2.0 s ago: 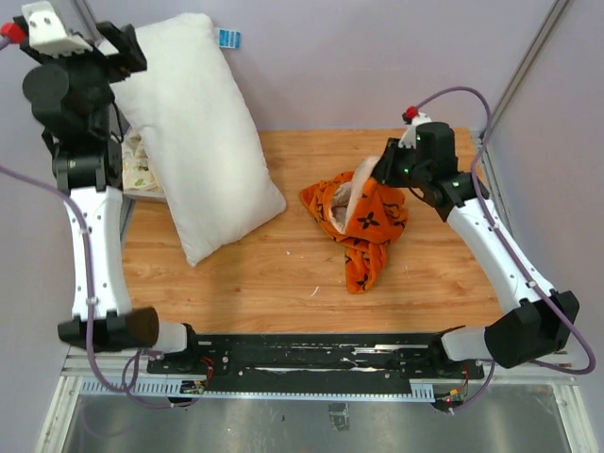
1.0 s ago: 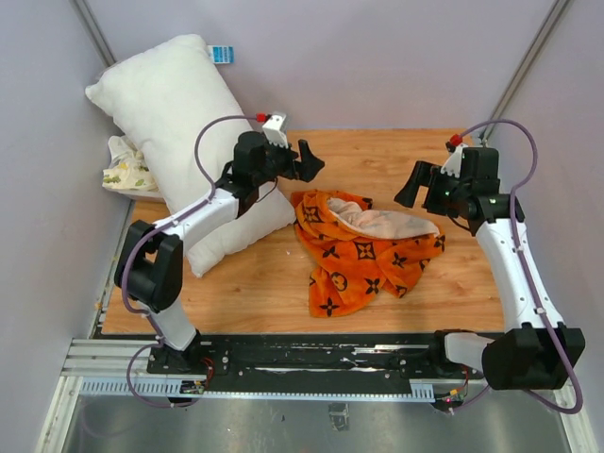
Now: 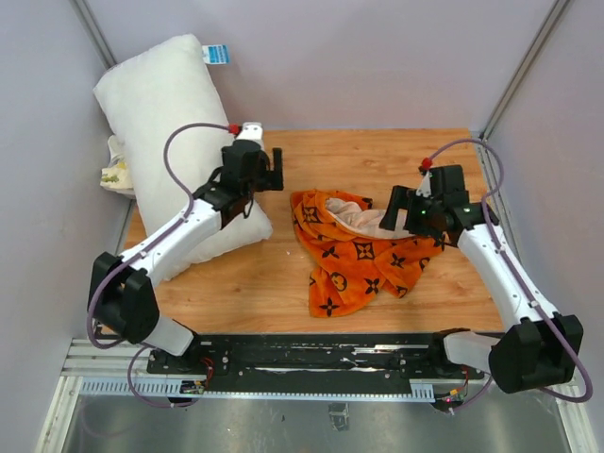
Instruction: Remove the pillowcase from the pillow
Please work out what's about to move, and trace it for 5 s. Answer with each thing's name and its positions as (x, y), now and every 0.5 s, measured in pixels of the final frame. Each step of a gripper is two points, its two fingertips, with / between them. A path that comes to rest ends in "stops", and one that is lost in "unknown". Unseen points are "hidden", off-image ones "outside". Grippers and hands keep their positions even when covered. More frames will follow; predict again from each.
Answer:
white pillow: (178, 157) (195, 163) stops
orange patterned pillowcase: (362, 247) (362, 247) (360, 245) (359, 228) (360, 194) (400, 235) (393, 227) (384, 212) (318, 136) (309, 124) (325, 177)
robot's left gripper: (246, 172)/(279, 173) (298, 209)/(326, 220) (327, 233)/(330, 235) (314, 118)/(315, 119) (273, 127)/(303, 156) (305, 135)/(330, 145) (357, 158)/(376, 171) (390, 155)/(391, 158) (312, 90)/(313, 91) (351, 130)/(352, 131) (330, 130)/(331, 131)
robot's right gripper: (381, 225)/(412, 231) (368, 267)/(399, 268) (384, 264)/(390, 265) (419, 145)/(420, 145) (464, 121)/(465, 121) (440, 134)/(441, 135) (414, 112)/(415, 113) (392, 91)/(392, 91) (422, 84)/(422, 84) (407, 116)/(429, 129) (396, 168)/(395, 192)

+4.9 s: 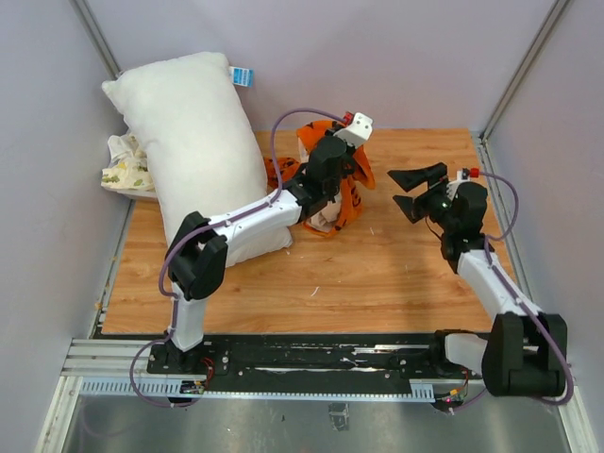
orange patterned pillowcase: (326, 177) (323, 176) (324, 176) (367, 167) (376, 170) (373, 175) (356, 151) (344, 128) (325, 145) (316, 169) (360, 204)
robot's left gripper: (332, 133)/(333, 133) (332, 125)/(333, 126) (333, 129)/(334, 130) (301, 120)/(328, 146) (328, 126)/(351, 144) (372, 138)/(370, 148) (345, 105)/(345, 106) (306, 44)/(307, 45) (309, 41)/(310, 42) (274, 55)/(275, 55) (360, 196)/(380, 220)
robot's right gripper: (389, 173)/(394, 195) (371, 155)/(356, 179) (356, 149)/(355, 149) (420, 96)/(420, 97) (402, 115)/(403, 115) (396, 108)/(396, 107) (398, 97)/(398, 97) (426, 73)/(427, 72) (400, 66)/(400, 66) (352, 58)/(353, 58) (427, 142)/(428, 143)

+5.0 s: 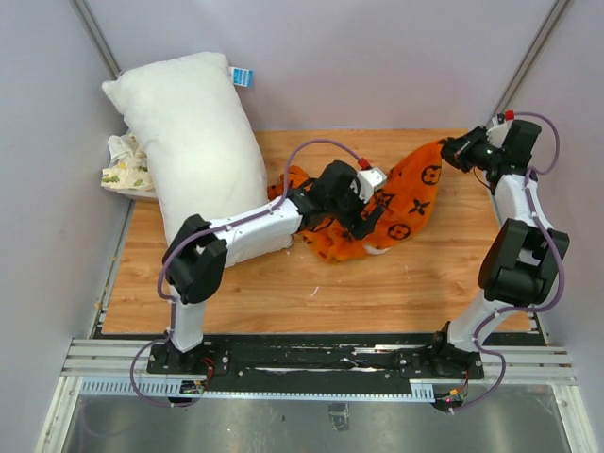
orange patterned pillowcase: (367, 207) (364, 205) (364, 205) (349, 190) (344, 184) (356, 193) (363, 199) (363, 199) (363, 199) (363, 199) (359, 195)
robot's left gripper: (355, 203)/(375, 226) (314, 103)/(342, 113) (333, 189)/(356, 193) (364, 213)/(365, 213) (326, 115)/(327, 116) (320, 147)/(335, 157) (301, 164)/(326, 171) (331, 183)/(354, 182) (325, 193)/(348, 190) (339, 189)/(357, 186) (337, 198)/(340, 198)
robot's right gripper: (430, 146)/(431, 147) (429, 145)/(429, 146) (423, 144)/(423, 145) (419, 145)/(420, 146) (424, 134)/(424, 134) (431, 127)/(432, 127) (429, 134)/(430, 135) (424, 135)/(425, 136) stops

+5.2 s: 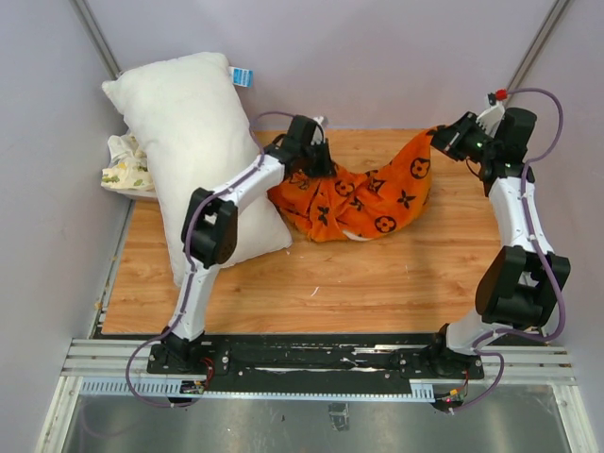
orange patterned pillowcase: (357, 193) (342, 127) (364, 183) (350, 206) (324, 212) (324, 212) (370, 203) (372, 188) (392, 129) (386, 131) (385, 143)
robot's left gripper: (334, 174)/(335, 174) (274, 69)/(278, 70) (317, 196)/(318, 196) (266, 38)/(267, 39) (102, 82)/(103, 84) (147, 37)/(148, 38) (312, 43)/(313, 43) (301, 57)/(301, 57) (296, 16)/(296, 16) (285, 6)/(286, 6) outside
robot's right gripper: (424, 137)/(424, 138) (443, 108)/(444, 108) (432, 134)/(433, 134) (500, 54)/(501, 54) (544, 102)/(547, 100) (553, 63)/(556, 62) (481, 94)/(482, 95) (475, 92)/(476, 92) (524, 28)/(526, 28) (542, 34)/(543, 34) outside

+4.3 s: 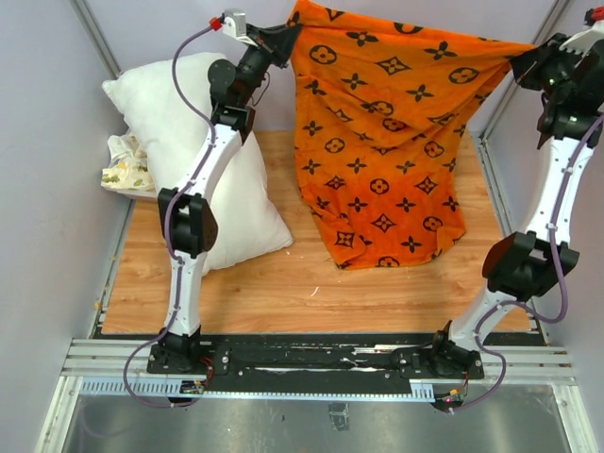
orange patterned pillowcase: (386, 127) (385, 139) (385, 151) (388, 162) (388, 127) (386, 117) (386, 129) (387, 131) (371, 158) (368, 174) (377, 185)
robot's left gripper: (297, 22)/(297, 22) outside outside outside (294, 3)/(294, 3) (290, 31)/(291, 31) outside outside outside (291, 4)/(291, 4) (313, 54)/(313, 54)
robot's right gripper: (515, 55)/(516, 55) outside outside outside (532, 43)/(534, 44) (519, 74)/(520, 74) (579, 19)/(581, 19) outside outside (536, 67)/(538, 68) (508, 95)/(509, 96)

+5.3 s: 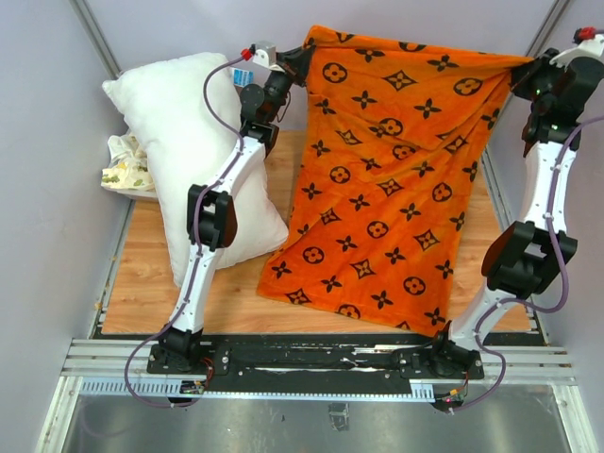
white pillow: (197, 166) (197, 166) (197, 171) (195, 187) (194, 201) stops
orange patterned pillowcase: (382, 176) (386, 175) (388, 184) (384, 211) (381, 235) (379, 242) stops
robot's left gripper: (309, 45)/(310, 45) (308, 46)/(308, 46) (308, 100)/(309, 101) (295, 129)/(296, 130) (292, 194)/(293, 195) (284, 230)/(284, 231) (267, 227)/(296, 246) (308, 188)/(340, 200) (303, 235)/(324, 242) (305, 246)/(323, 251) (299, 233)/(316, 236)
robot's right gripper: (518, 67)/(519, 67) (516, 60)/(517, 60) (483, 129)/(484, 130) (489, 151)/(490, 152) (476, 206)/(477, 208) (466, 238)/(467, 240) (480, 229)/(492, 263) (467, 210)/(491, 240) (434, 218)/(463, 237) (423, 218)/(446, 230) (424, 220)/(441, 228)

